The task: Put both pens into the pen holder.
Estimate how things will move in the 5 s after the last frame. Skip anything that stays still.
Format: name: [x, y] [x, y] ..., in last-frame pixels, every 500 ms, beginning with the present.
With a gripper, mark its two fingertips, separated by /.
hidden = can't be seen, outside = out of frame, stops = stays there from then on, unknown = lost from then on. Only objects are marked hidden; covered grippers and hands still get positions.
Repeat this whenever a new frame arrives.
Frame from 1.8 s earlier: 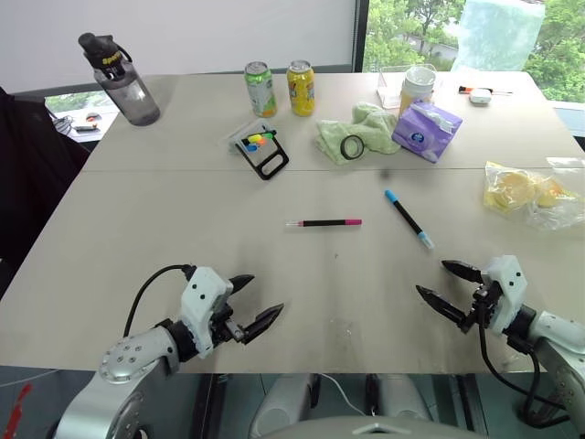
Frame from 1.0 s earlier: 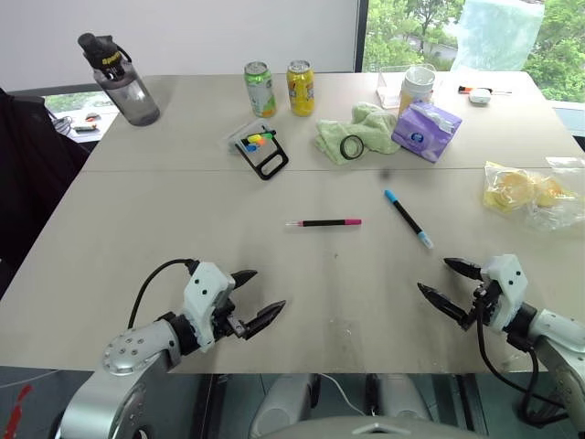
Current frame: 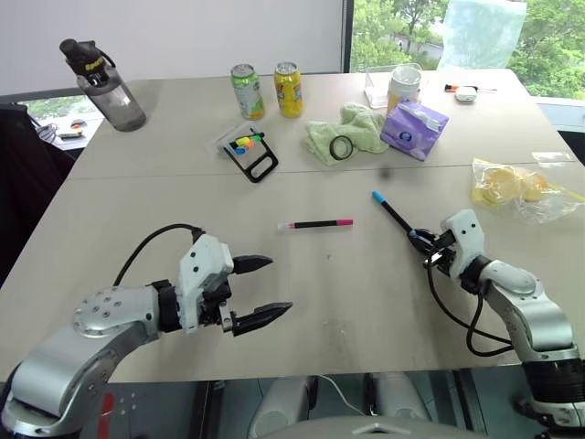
black pen with blue end: [399, 219] [354, 209] [309, 198] [306, 202] [281, 173] [255, 145] [246, 136] [249, 135] [239, 136] hidden [229, 141]
left gripper: [273, 261]/[293, 304] [302, 225]/[310, 253] [331, 189]/[326, 202] [322, 199]/[319, 207] [292, 166]/[293, 174] [264, 133]/[268, 142] [255, 123]/[259, 133] [248, 111]/[260, 134] [226, 91]/[253, 135] [225, 93]/[257, 131] [275, 179]/[295, 211]
right gripper: [416, 230]/[409, 235] [378, 222]/[372, 229] [340, 215]/[335, 223] [354, 210]/[336, 234] [378, 195]/[357, 219] [393, 182]/[371, 202] [389, 179]/[366, 200] stops

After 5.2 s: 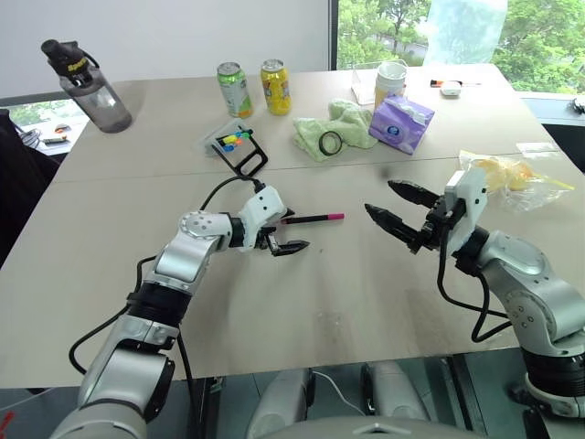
black pen with pink end: [306, 219] [306, 217] [306, 214] [306, 215] [312, 221] [347, 201] [350, 203] [353, 214] [355, 226] [345, 236] [335, 233]
left gripper: [295, 213]/[310, 243] [291, 214]/[306, 245] [287, 215]/[302, 246] [288, 220]/[299, 239] [294, 229]/[295, 234] [326, 218]/[327, 223] [327, 220]/[328, 226] [325, 224]/[329, 238] [323, 227]/[330, 250] [332, 223]/[335, 254] [341, 217]/[340, 245]
right gripper: [388, 182]/[365, 204] [385, 194]/[364, 217] [383, 206]/[363, 230] [377, 212]/[359, 237] [378, 208]/[361, 233] [370, 192]/[353, 201] [368, 183]/[362, 186] [371, 191]/[365, 194] [374, 198]/[367, 203] [354, 207]/[348, 217] [332, 204]/[328, 222]

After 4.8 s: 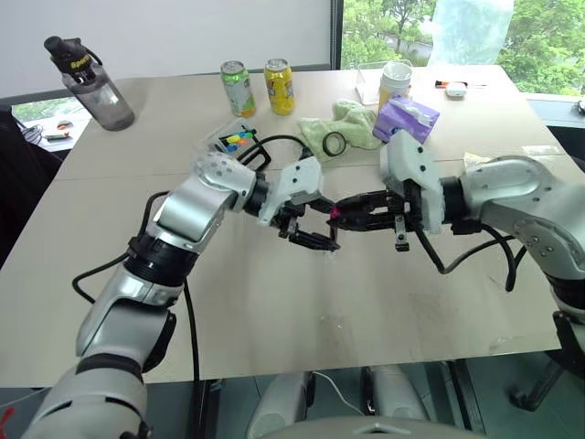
black pen with pink end: [334, 232] [337, 235] [338, 226] [293, 173] [263, 141] [260, 140] [256, 139] [241, 139] hidden hidden [233, 137]
left gripper: [341, 211]/[340, 247] [341, 224]/[340, 241] [340, 221]/[339, 229] [302, 171]/[302, 179] [273, 138]/[275, 147] [270, 135]/[273, 144] [265, 132]/[269, 141] [251, 129]/[256, 140] [223, 96]/[252, 134] [247, 172]/[276, 201] [267, 232]/[294, 255]
right gripper: [334, 206]/[327, 221] [329, 201]/[330, 224] [347, 177]/[339, 212] [380, 169]/[360, 202] [406, 160]/[377, 191] [414, 153]/[382, 185] [415, 157]/[384, 189] [416, 156]/[385, 188] [417, 155]/[385, 187] [415, 182]/[387, 212] [413, 204]/[389, 232]

